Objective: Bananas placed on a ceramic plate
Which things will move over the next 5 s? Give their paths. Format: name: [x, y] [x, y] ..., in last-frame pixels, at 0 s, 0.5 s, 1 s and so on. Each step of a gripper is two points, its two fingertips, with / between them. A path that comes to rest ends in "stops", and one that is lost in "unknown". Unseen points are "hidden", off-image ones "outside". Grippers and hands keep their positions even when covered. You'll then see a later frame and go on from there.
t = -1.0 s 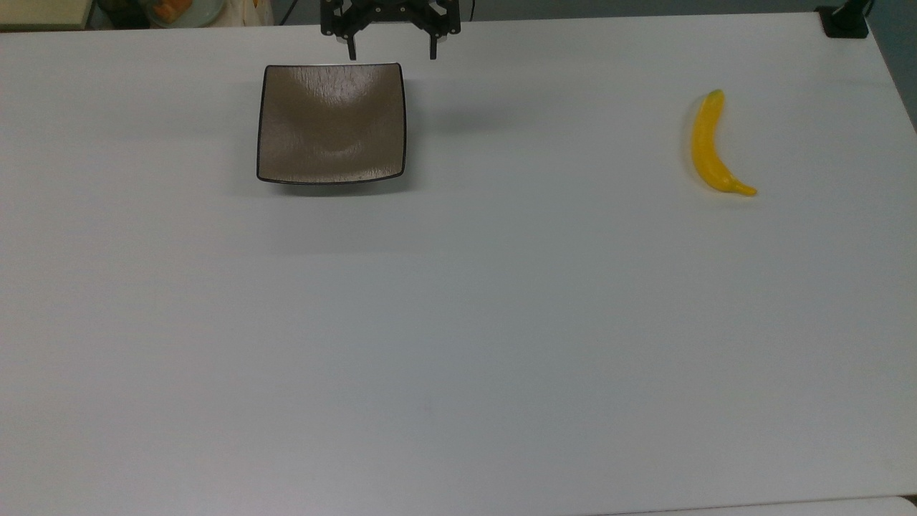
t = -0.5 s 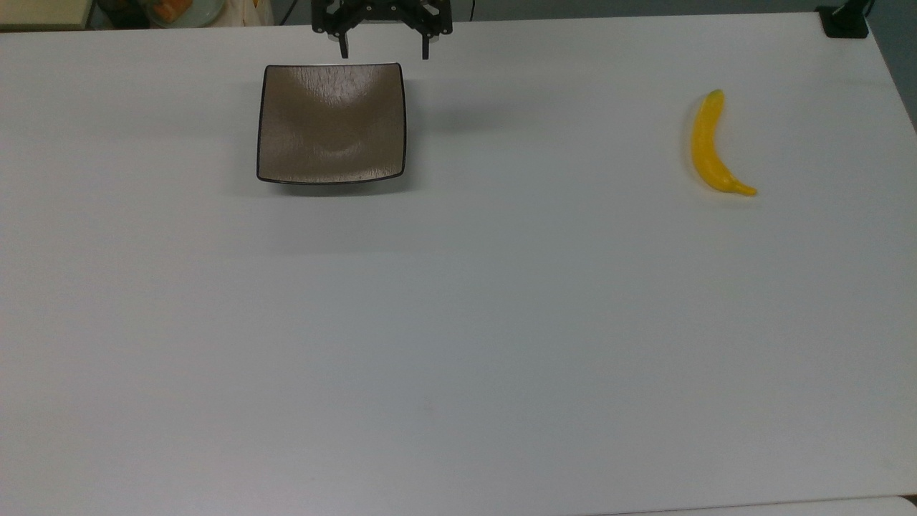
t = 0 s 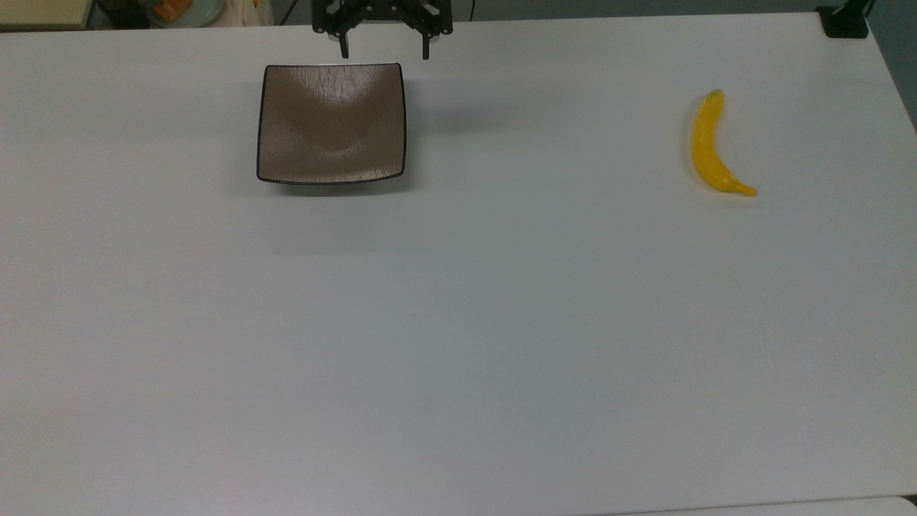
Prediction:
yellow banana: [712, 148] [712, 148] [712, 148] [712, 148] [712, 148] [712, 148] [710, 148] [711, 149] [692, 156] [608, 143] [500, 107]
gripper: [350, 51]/[422, 53] [386, 61]/[457, 63] [470, 74]/[539, 78] [574, 85]/[643, 85] [652, 109]/[719, 104] [676, 133]/[735, 126] [669, 151]/[720, 145] [687, 155]/[706, 152] [689, 168]/[708, 165] [590, 156]/[608, 153] [478, 114]/[497, 108]

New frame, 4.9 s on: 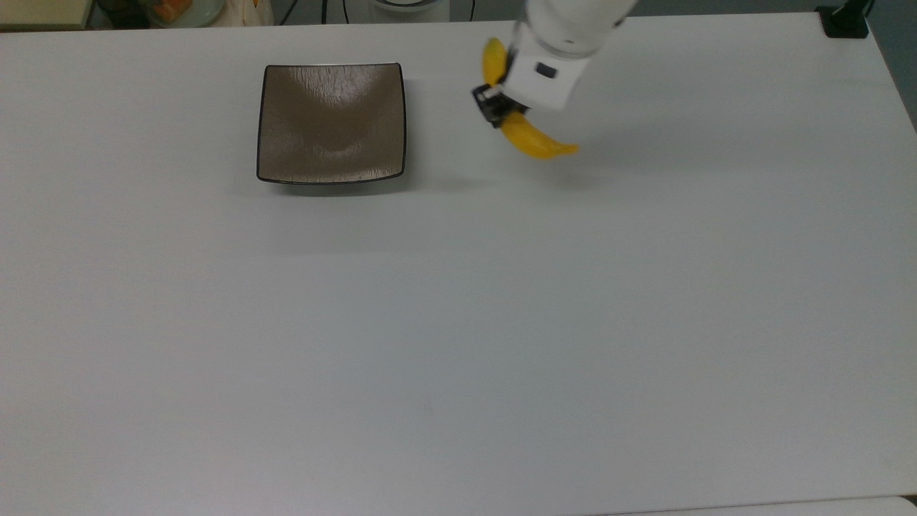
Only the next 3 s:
yellow banana: [516, 110] [421, 88] [358, 95] [340, 119] [347, 127] [323, 132] [348, 128]
gripper: [500, 123]/[518, 117] [399, 91]/[419, 84] [328, 92]/[348, 87] [319, 113]/[351, 104] [305, 110]/[370, 102] [361, 124]/[430, 125] [355, 95]/[426, 101]

